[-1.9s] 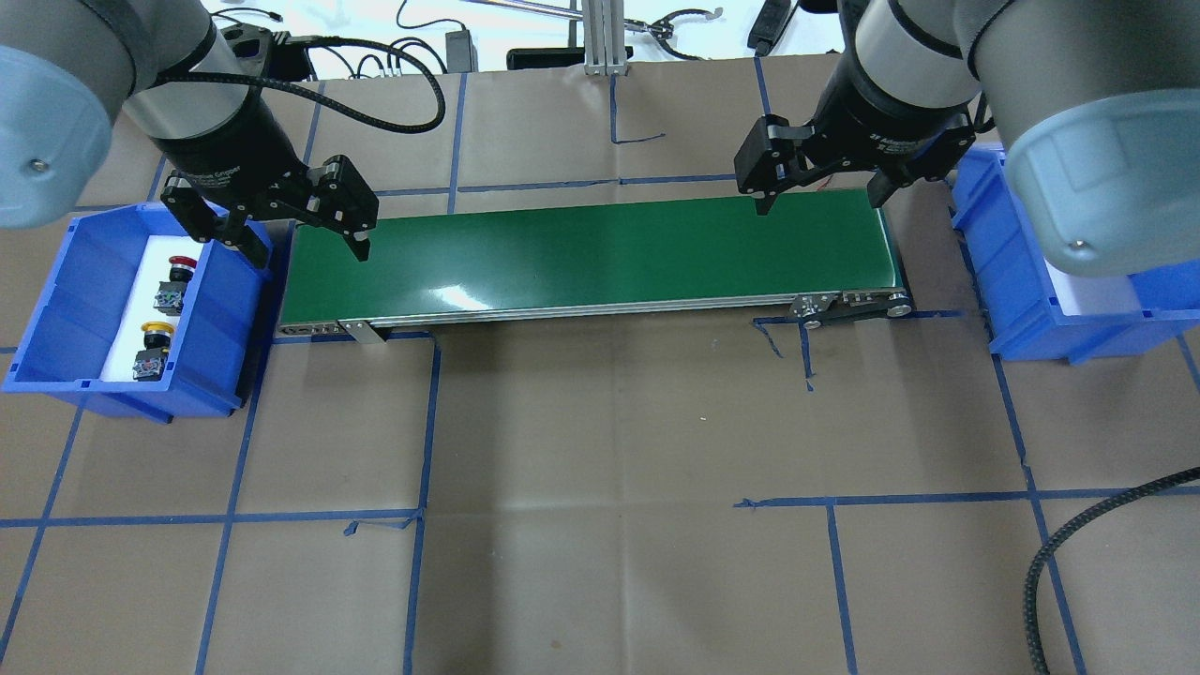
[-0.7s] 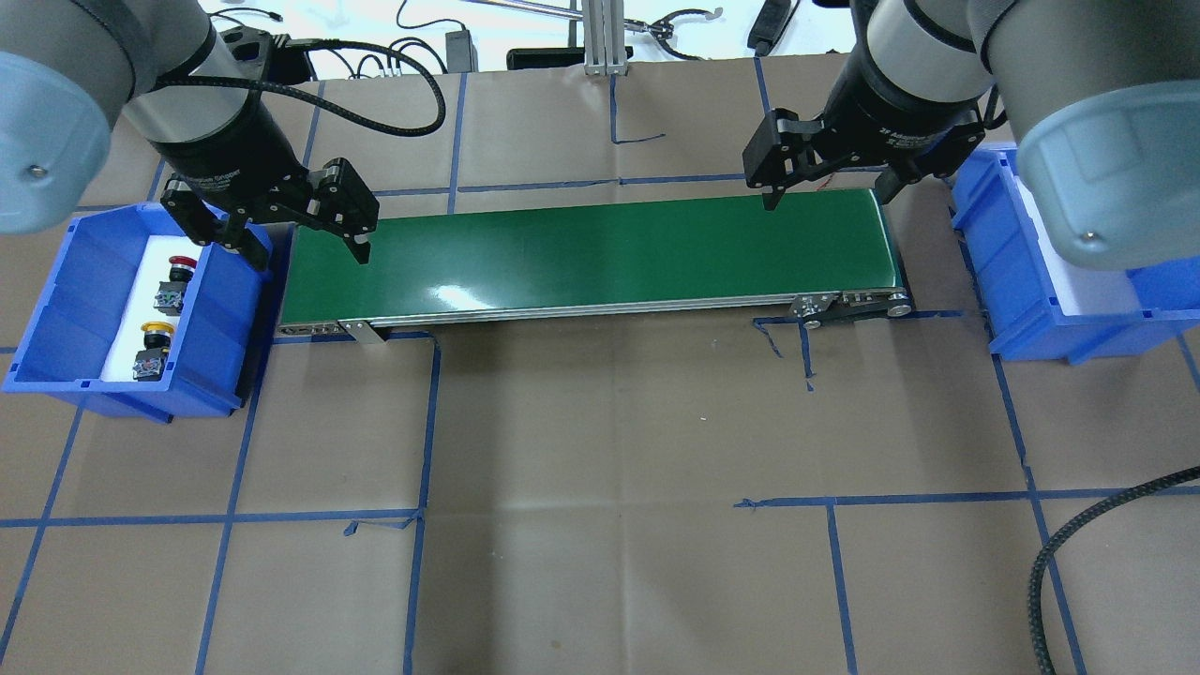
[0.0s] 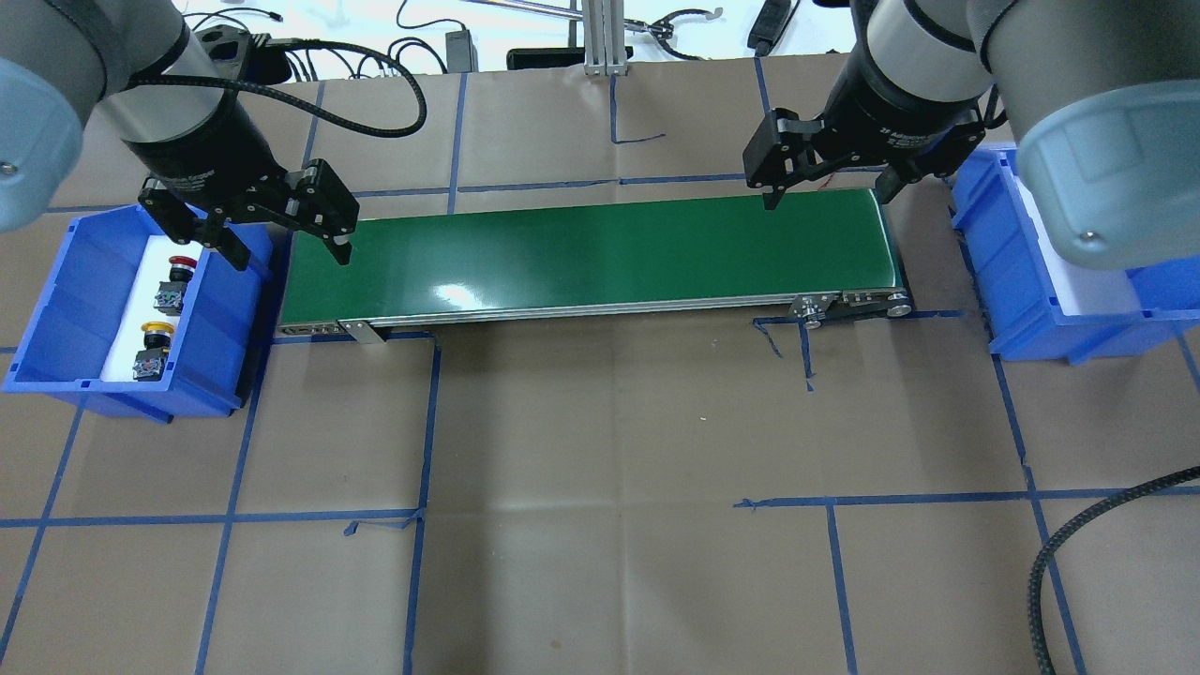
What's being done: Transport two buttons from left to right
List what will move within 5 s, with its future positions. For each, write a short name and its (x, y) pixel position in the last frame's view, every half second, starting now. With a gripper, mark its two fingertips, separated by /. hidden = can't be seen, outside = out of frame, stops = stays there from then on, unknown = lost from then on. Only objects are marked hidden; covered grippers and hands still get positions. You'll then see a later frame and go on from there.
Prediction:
yellow-capped push button: (154, 351) (154, 351) (154, 351) (154, 351) (154, 351) (154, 351) (154, 351) (154, 351) (154, 351) (152, 350) (129, 331)
robot's left gripper: (249, 262)/(341, 256) (116, 268)/(201, 264) (21, 301)/(96, 295) (35, 304)/(107, 300) (69, 321)/(138, 319) (89, 336)/(155, 333) (106, 355)/(171, 351) (113, 363)/(176, 359) (120, 362)/(179, 358) (137, 364)/(171, 361) (124, 345)/(151, 344)

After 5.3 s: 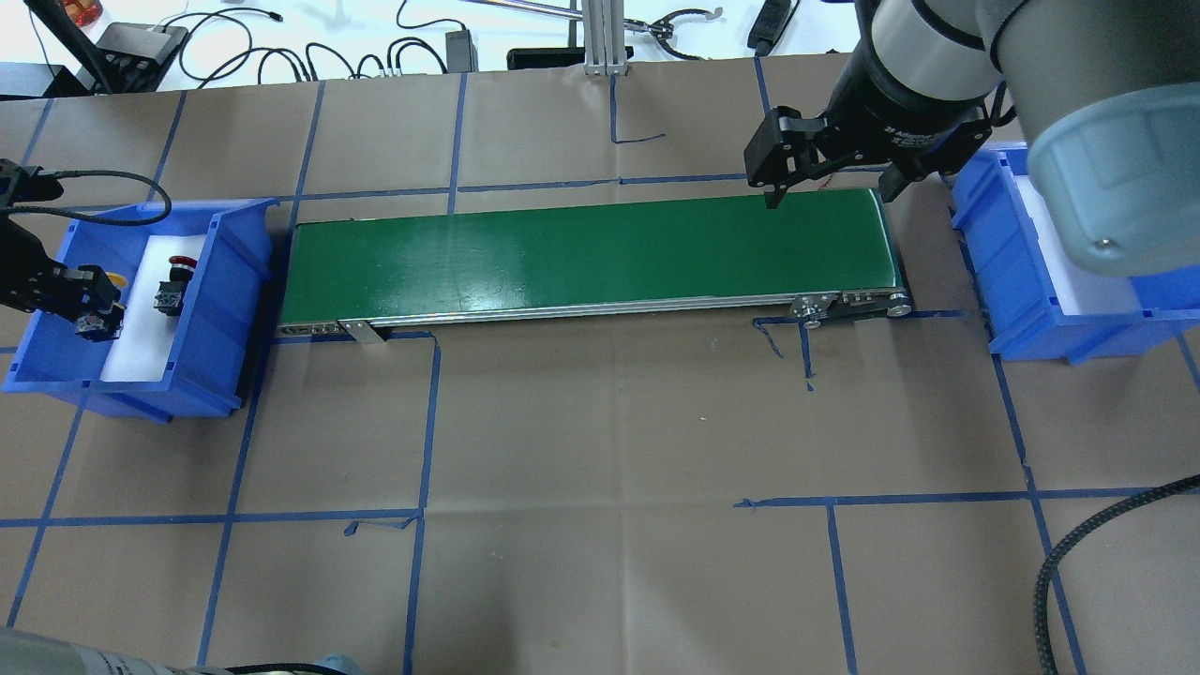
yellow-capped push button: (103, 308) (91, 274) (179, 261) (268, 248) (340, 241) (367, 251) (393, 261) (412, 264) (428, 264) (445, 263) (461, 262)
robot's left gripper: (89, 320)/(119, 318) (68, 283)/(98, 282) (147, 244)/(177, 246) (259, 240)/(291, 242) (339, 249)/(369, 250) (373, 267)/(402, 268) (376, 272)/(409, 272) (331, 226)/(401, 226) (280, 186)/(357, 186) (169, 196)/(243, 196) (73, 229)/(142, 233)

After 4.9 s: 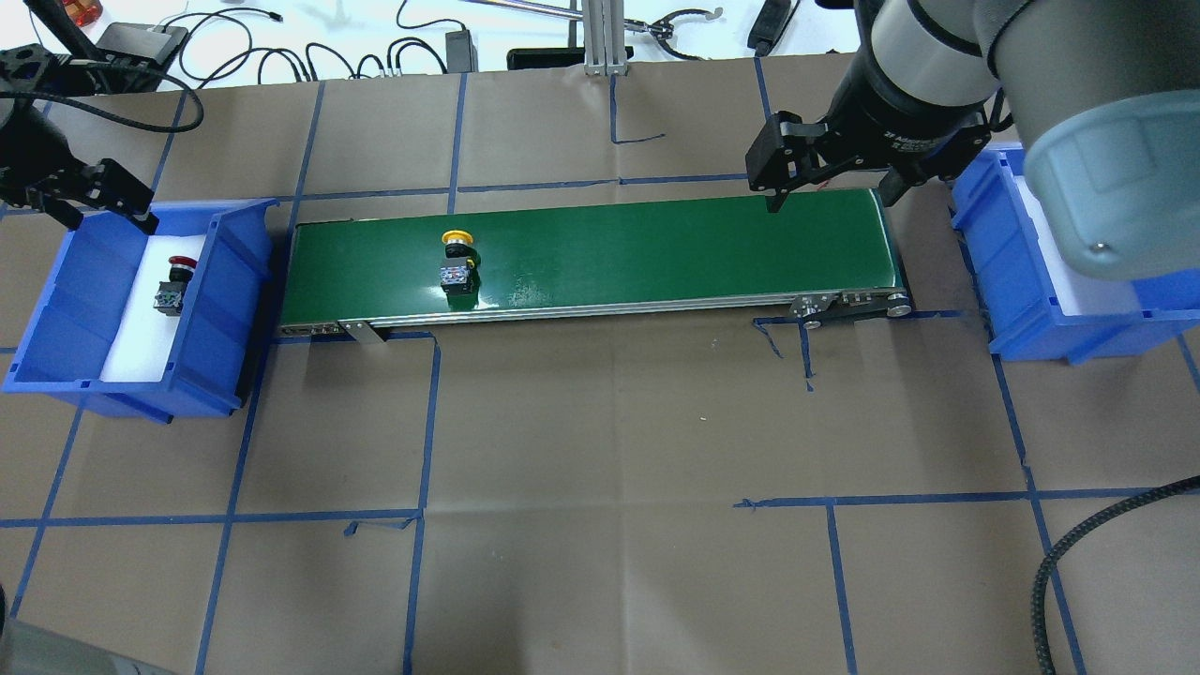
yellow-capped push button: (457, 263) (474, 261) (487, 259) (504, 258) (519, 257) (534, 257) (551, 255) (567, 254) (583, 253) (599, 253) (614, 252)
red-capped push button: (176, 285) (176, 285) (176, 285) (176, 285) (176, 285) (172, 281) (150, 258) (112, 234) (98, 214) (167, 204) (235, 212)
robot's left gripper: (84, 221)/(155, 225) (81, 248)/(146, 253) (114, 269)/(174, 273) (133, 289)/(191, 292) (146, 285)/(199, 288) (163, 283)/(189, 285) (138, 259)/(166, 262) (83, 226)/(113, 228) (74, 217)/(104, 218) (148, 204)/(180, 204) (233, 210)/(267, 208)

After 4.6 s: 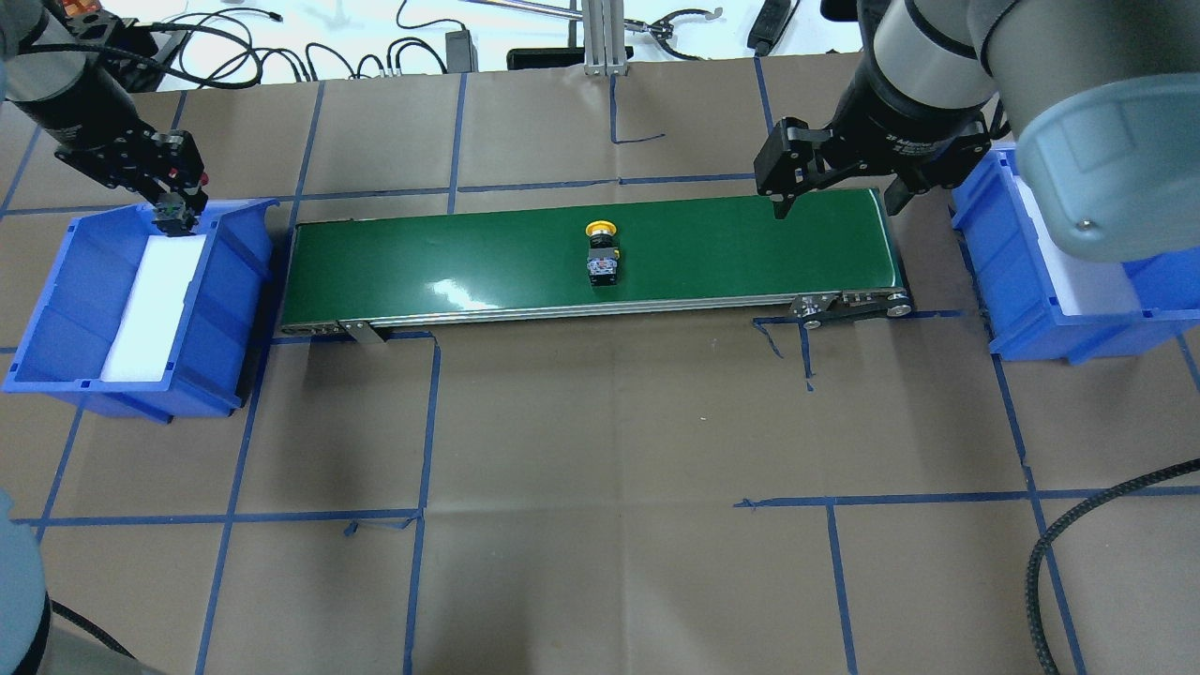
yellow-capped push button: (602, 253) (618, 252) (634, 251) (650, 250) (667, 249) (685, 246) (702, 246) (718, 245) (735, 243) (752, 242) (768, 235)
red-capped push button: (182, 202) (250, 214) (290, 230) (309, 248) (328, 266) (341, 267) (358, 268) (373, 267) (389, 266) (405, 265) (422, 264)
robot's left gripper: (167, 204)/(199, 204) (246, 214)/(280, 211) (284, 242)/(317, 239) (307, 268)/(338, 266) (315, 271)/(345, 270) (310, 268)/(352, 266) (286, 249)/(352, 246) (268, 243)/(339, 240) (244, 262)/(325, 257) (251, 285)/(342, 277) (260, 287)/(353, 282)
robot's right gripper: (782, 208)/(883, 206) (781, 209)/(882, 207) (774, 218)/(871, 216) (757, 218)/(846, 217) (744, 193)/(827, 193) (740, 193)/(821, 192) (736, 193)/(814, 193) (725, 191)/(799, 192) (716, 220)/(784, 221) (718, 245)/(779, 246) (749, 244)/(780, 244)

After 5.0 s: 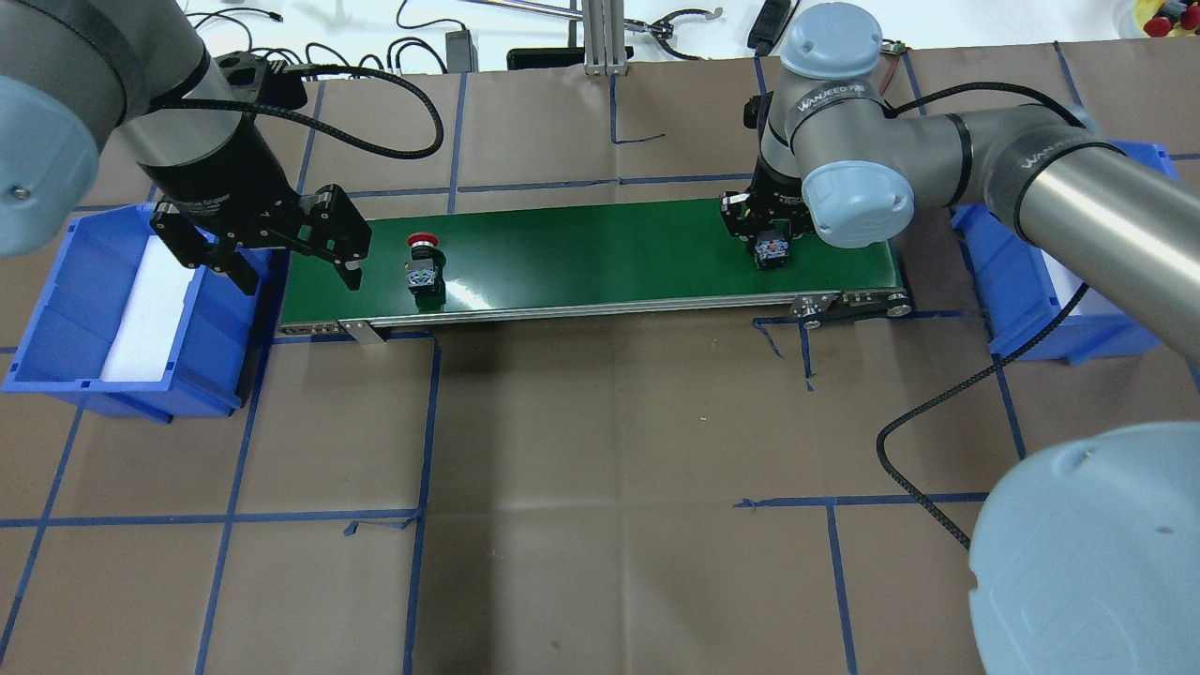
yellow-capped push button: (769, 234) (891, 161) (1072, 135) (1078, 196) (1079, 249) (1075, 275) (1073, 287) stops
red-capped push button: (424, 264) (440, 263) (455, 263) (472, 261) (488, 260) (504, 259) (521, 258) (537, 257) (554, 257) (569, 255) (586, 253)
robot's right gripper: (751, 243)/(782, 242) (849, 173)/(882, 174) (1046, 144)/(1081, 140) (1073, 209)/(1106, 206) (1053, 261)/(1084, 259) (1053, 294)/(1084, 292) (1046, 286)/(1109, 283) (1084, 232)/(1165, 227) (1082, 146)/(1174, 136) (949, 139)/(1040, 137) (856, 150)/(944, 153)

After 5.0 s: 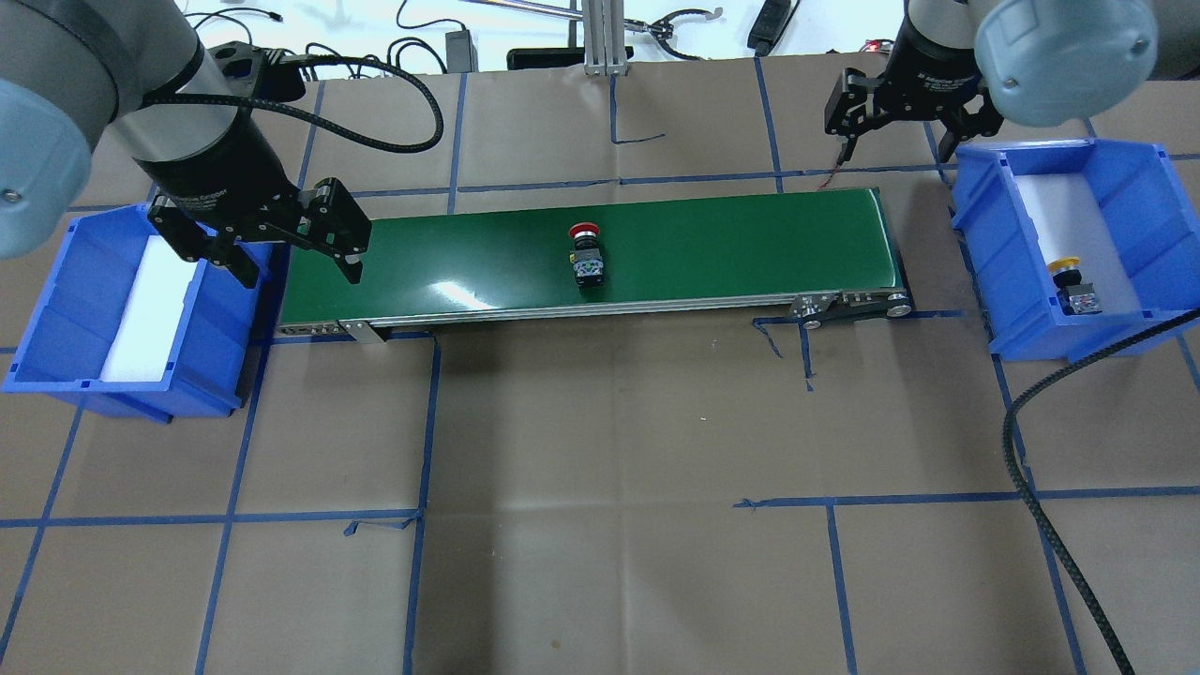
red-capped push button: (587, 253) (603, 253) (617, 251) (632, 251) (648, 251) (664, 249) (679, 249) (696, 247) (710, 246) (725, 245) (740, 244)
robot's right gripper: (851, 152)/(939, 155) (801, 165)/(887, 168) (791, 170)/(875, 172) (783, 174)/(866, 176) (782, 171)/(864, 172) (777, 169)/(857, 170) (768, 178)/(845, 180) (735, 193)/(808, 197) (723, 214)/(793, 219) (722, 227)/(791, 232) (722, 239)/(791, 243)

